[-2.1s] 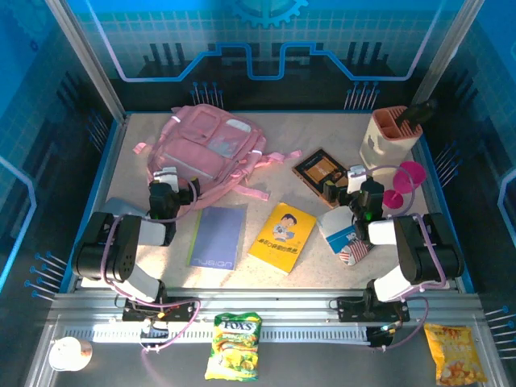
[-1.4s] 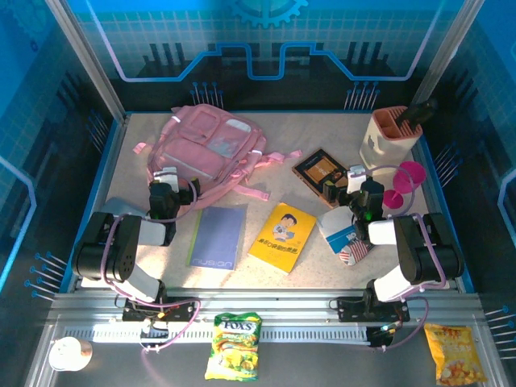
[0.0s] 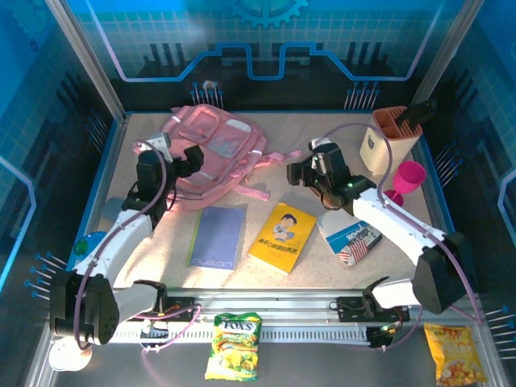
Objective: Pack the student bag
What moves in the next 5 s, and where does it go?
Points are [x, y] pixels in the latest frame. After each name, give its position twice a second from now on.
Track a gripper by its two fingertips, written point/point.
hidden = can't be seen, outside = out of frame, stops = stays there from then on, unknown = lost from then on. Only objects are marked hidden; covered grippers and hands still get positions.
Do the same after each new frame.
pink backpack: [206, 156] [206, 156] [206, 156] [206, 156] [206, 156] [208, 156] [238, 152] [252, 149] [247, 148] stops
yellow book: [282, 238] [282, 238] [286, 231] [289, 227] stops
robot's left gripper: [170, 155]/[196, 148] [194, 170]/[218, 164] [202, 176]/[226, 170] [195, 185]/[219, 176] [191, 199]/[214, 186] [193, 211]/[214, 195] [201, 189]/[222, 174] [203, 186]/[228, 177] [239, 199]/[257, 200] [253, 190]/[263, 191] [254, 187]/[262, 189]
robot's right gripper: [294, 169]/[323, 166] [272, 211]/[298, 212] [275, 218]/[299, 221] [259, 181]/[279, 186] [248, 160]/[261, 168] [250, 159]/[251, 160] [273, 168]/[273, 168] [277, 178]/[278, 179] [274, 175]/[274, 176] stops

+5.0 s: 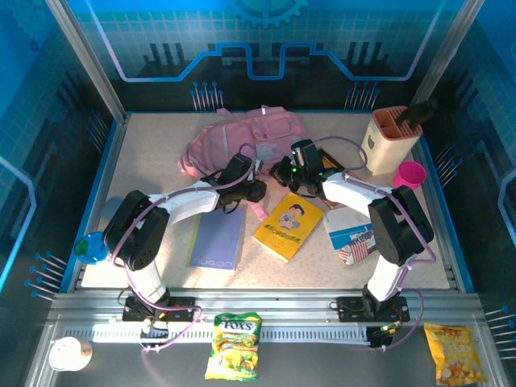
pink backpack: [246, 148] [245, 148] [243, 148] [240, 149] [239, 149] [239, 149] [236, 149] [234, 150] [233, 152] [233, 154] [237, 154]
robot's left gripper: [254, 187]/[262, 189] [256, 188]/[258, 188] [241, 193]/[241, 193] [225, 194]/[228, 194] [225, 195]/[231, 195] [225, 192]/[230, 192] [223, 191]/[223, 191] [234, 192]/[235, 192] [242, 198]/[242, 198] stops
robot's right gripper: [271, 173]/[271, 174] [270, 174]/[271, 174] [271, 176]/[272, 176] [272, 176]/[272, 176] [272, 176]/[272, 176] [272, 176]/[273, 176] [273, 174]/[274, 174] [276, 156]/[286, 164] [257, 180]/[269, 193] [251, 183]/[260, 192] [255, 182]/[257, 184]

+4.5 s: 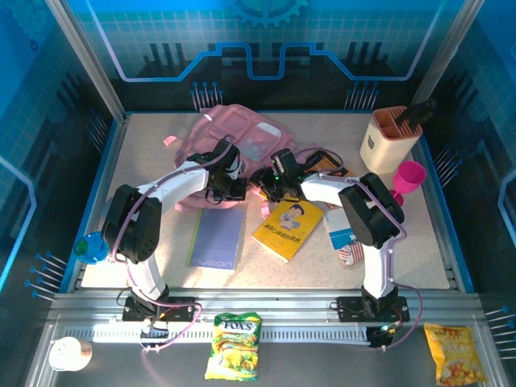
pink backpack: [233, 154] [237, 154] [242, 154] [247, 156] [253, 159] [252, 160] [251, 159] [246, 154] stops
robot's left gripper: [242, 199]/[242, 199] [240, 200]/[240, 200] [223, 202]/[223, 202] [236, 197]/[236, 197] [255, 203]/[255, 203] [257, 204]/[257, 204] [236, 203]/[236, 203] [225, 202]/[225, 202] [244, 203]/[244, 203] stops
robot's right gripper: [252, 183]/[260, 192] [255, 183]/[257, 184] [275, 168]/[276, 169] [273, 169]/[284, 182] [267, 180]/[278, 196] [270, 191]/[277, 201] [278, 190]/[280, 192] [280, 170]/[282, 172] [284, 167]/[301, 179] [272, 188]/[290, 203] [275, 194]/[283, 201]

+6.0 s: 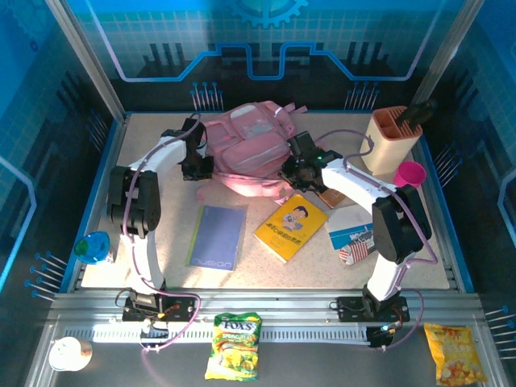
pink backpack: [248, 148] [236, 149] [228, 150] stops
yellow book: [291, 227] [291, 227] [291, 227] [291, 227] [290, 226] [288, 222] [288, 220] [289, 219] stops
black and brown book: [325, 177] [325, 177] [325, 177] [325, 177] [325, 175] [325, 168] [324, 162] [323, 157] stops
white and blue notebook: [357, 226] [357, 226] [357, 226] [357, 226] [355, 224] [349, 218] [343, 210] [339, 204] stops
flag-patterned pencil case: [361, 246] [361, 246] [361, 246] [361, 246] [360, 245] [358, 243] [353, 241] [349, 240] stops
robot's left gripper: [206, 179]/[206, 179] [178, 171]/[195, 165] [182, 178]/[203, 169] [216, 180]/[239, 173] [259, 207]/[278, 205] [267, 223]/[277, 223] [274, 233]/[284, 232] [264, 224]/[274, 221] [263, 228]/[273, 225] [272, 230]/[280, 226] [279, 228]/[284, 226]
robot's right gripper: [283, 177]/[287, 180] [262, 176]/[267, 180] [234, 178]/[252, 186] [280, 193]/[306, 203] [287, 202]/[309, 213] [289, 196]/[305, 207] [280, 188]/[294, 196] [302, 207]/[316, 211] [306, 216]/[314, 219] stops

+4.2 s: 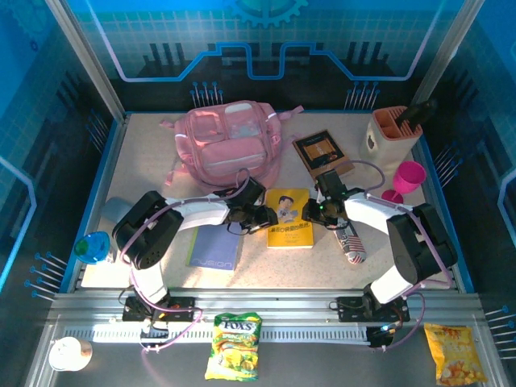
yellow book: [289, 219] [292, 218] [290, 216] [280, 198] [270, 176] [262, 160] [266, 158] [289, 159] [304, 158] [309, 157] [311, 157]
robot's left gripper: [265, 228]/[275, 225] [275, 228]/[282, 225] [281, 227]/[283, 226] [271, 209]/[273, 208] [258, 183]/[259, 181] [258, 172]/[258, 170] [256, 171]/[257, 169] [239, 168]/[257, 158] [231, 161]/[251, 169] [231, 163]/[242, 175] [232, 165]/[240, 175]
robot's right gripper: [306, 217]/[313, 219] [306, 218]/[312, 220] [307, 218]/[313, 220] [303, 206]/[318, 214] [290, 186]/[300, 203] [272, 171]/[275, 188] [271, 168]/[271, 171] [301, 174]/[303, 176] [315, 167]/[318, 168] stops

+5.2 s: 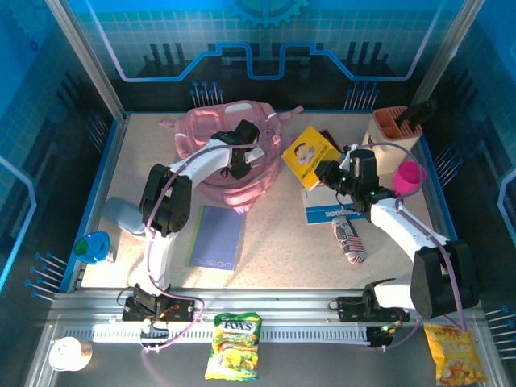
pink backpack: [228, 151] [229, 153] [239, 159] [243, 160] [248, 160] [246, 160] [235, 157] [228, 154] stops
yellow book: [311, 157] [319, 154] [312, 158] [282, 154] [252, 149] [248, 153] [240, 149] hidden hidden hidden hidden
purple notebook with green spine: [216, 238] [216, 238] [216, 239] [216, 239] [216, 239] [216, 239] [216, 239] [216, 239] [216, 239] [219, 240] [231, 243]
robot's left gripper: [233, 165]/[239, 172] [237, 160]/[238, 161] [238, 142]/[239, 142] [247, 134]/[248, 134] [250, 134]/[250, 134] [246, 133]/[247, 134] [234, 140]/[234, 140] [214, 149]/[234, 149] [179, 164]/[207, 157] [169, 176]/[197, 167] [171, 174]/[199, 166]
robot's right gripper: [317, 168]/[319, 169] [324, 165]/[326, 167] [317, 169]/[319, 171] [276, 164]/[277, 166] [263, 153]/[264, 156] [250, 148]/[257, 160] [274, 159]/[285, 172] [286, 183]/[306, 191] [241, 221]/[268, 213] [232, 242]/[257, 228] [260, 243]/[283, 230]

